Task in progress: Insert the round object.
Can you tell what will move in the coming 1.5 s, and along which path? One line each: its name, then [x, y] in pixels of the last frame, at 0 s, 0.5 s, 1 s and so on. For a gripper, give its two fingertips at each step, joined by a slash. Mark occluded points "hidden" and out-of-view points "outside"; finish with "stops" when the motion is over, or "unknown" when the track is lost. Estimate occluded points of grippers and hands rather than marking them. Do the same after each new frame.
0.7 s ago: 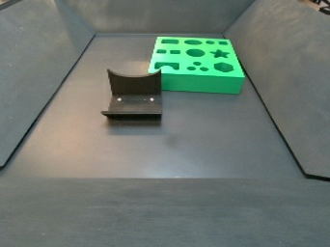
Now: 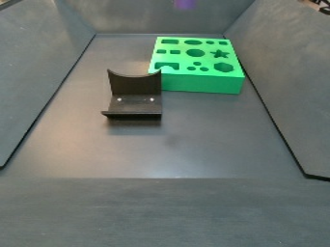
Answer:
purple cylinder: [185, 0] [191, 12] [199, 32] [199, 35]
robot gripper: outside [180, 8]/[203, 8] [189, 30]/[211, 30] [188, 32]/[210, 32]

